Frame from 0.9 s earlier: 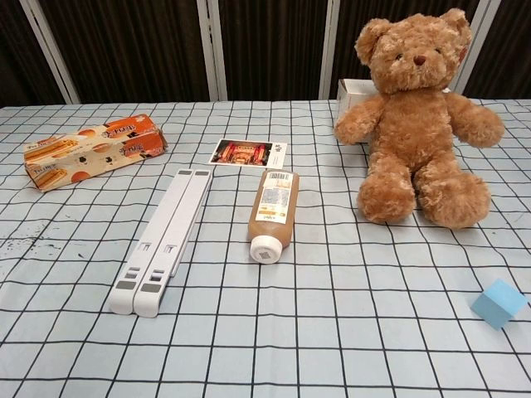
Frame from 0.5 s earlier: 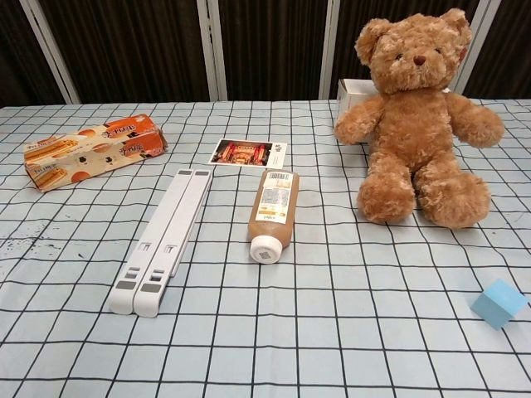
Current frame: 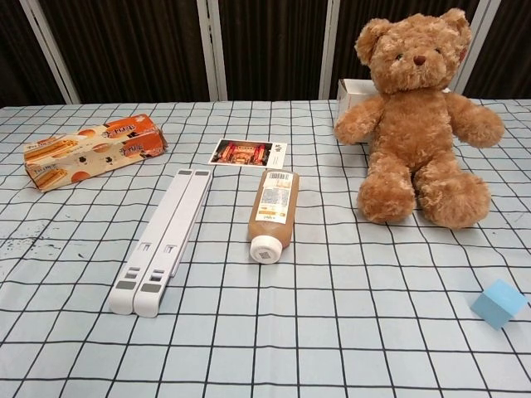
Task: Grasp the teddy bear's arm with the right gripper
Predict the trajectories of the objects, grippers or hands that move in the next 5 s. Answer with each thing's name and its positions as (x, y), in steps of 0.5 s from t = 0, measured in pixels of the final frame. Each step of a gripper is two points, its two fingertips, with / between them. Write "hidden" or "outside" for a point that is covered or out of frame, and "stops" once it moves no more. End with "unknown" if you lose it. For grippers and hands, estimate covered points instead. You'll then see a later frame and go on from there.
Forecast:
black gripper with orange fingertips: outside outside (513, 123)/(523, 101) (486, 129)/(489, 115) (474, 131)/(477, 115) (469, 127)/(474, 114) (471, 129)/(477, 118) (472, 131)/(478, 119) (471, 131)/(476, 120) (468, 135)/(474, 123) (466, 130)/(472, 118)

